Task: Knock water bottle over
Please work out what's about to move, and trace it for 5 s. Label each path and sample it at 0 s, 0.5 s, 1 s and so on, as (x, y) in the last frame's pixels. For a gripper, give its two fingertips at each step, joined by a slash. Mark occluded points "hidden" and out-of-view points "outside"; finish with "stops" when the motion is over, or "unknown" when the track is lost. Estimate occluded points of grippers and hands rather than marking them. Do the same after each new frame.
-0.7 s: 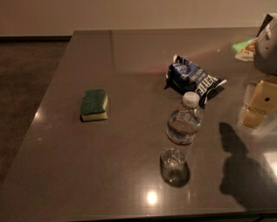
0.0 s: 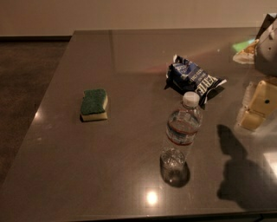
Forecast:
clear plastic water bottle: (181, 131) (181, 131) (181, 131) (181, 130) (181, 125) (181, 120) (188, 113) (197, 104) (206, 95) stops
robot gripper: (238, 131)/(233, 59) (222, 148)/(216, 70) (205, 159)/(202, 81) (192, 159)/(192, 90) (187, 146)/(189, 96) (182, 132)/(186, 102) (186, 122)/(189, 100) (194, 113)/(196, 94) (203, 105)/(202, 88) stops

